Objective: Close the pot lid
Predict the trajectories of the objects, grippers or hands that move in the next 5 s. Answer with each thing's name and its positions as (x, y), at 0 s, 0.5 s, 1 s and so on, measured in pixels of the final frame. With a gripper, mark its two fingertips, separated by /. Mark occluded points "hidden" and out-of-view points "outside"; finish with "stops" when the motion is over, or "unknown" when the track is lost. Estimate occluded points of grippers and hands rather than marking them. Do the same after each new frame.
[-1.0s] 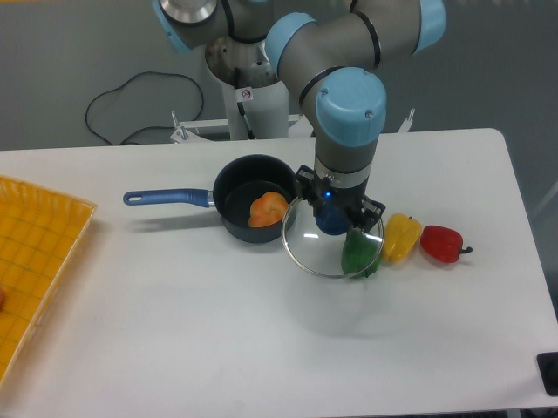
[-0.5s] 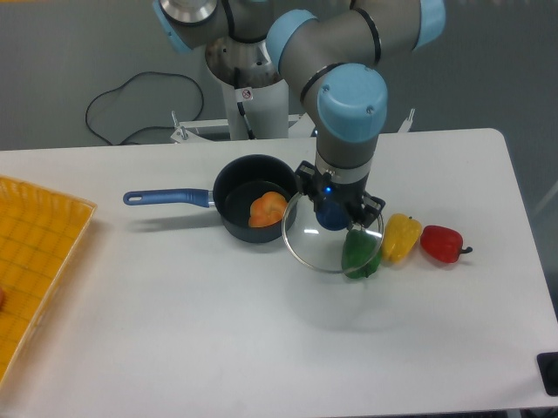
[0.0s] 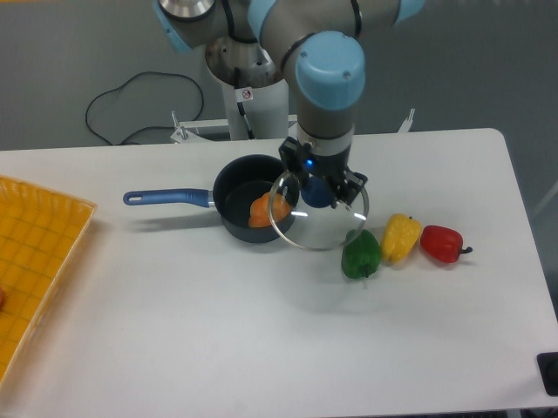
glass lid with blue knob: (318, 208) (280, 192) (258, 183) (251, 182) (249, 183) (250, 184) (255, 184) stops
gripper: (328, 201)/(313, 193) (287, 184)/(273, 175) (263, 175)/(250, 165) (255, 179)/(243, 170) (255, 178)/(244, 168) (256, 179)/(245, 170) (260, 179)/(250, 169) stops

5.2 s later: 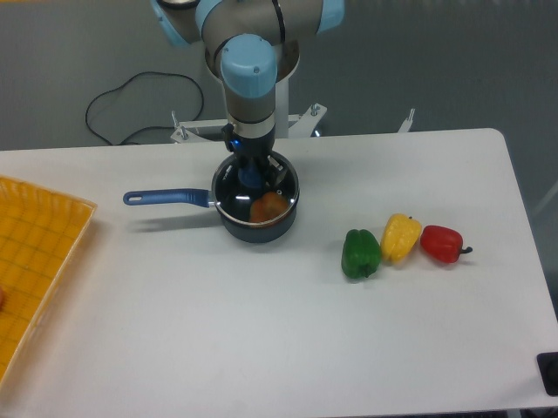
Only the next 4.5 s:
gripper: (261, 182)/(250, 173) (261, 184)/(251, 175) (261, 185)/(250, 175) (263, 185)/(249, 174) (264, 186)/(249, 174) (266, 188)/(247, 172) (267, 189)/(245, 171) (271, 190)/(242, 166) (266, 179)/(235, 153) (296, 167)/(259, 144)

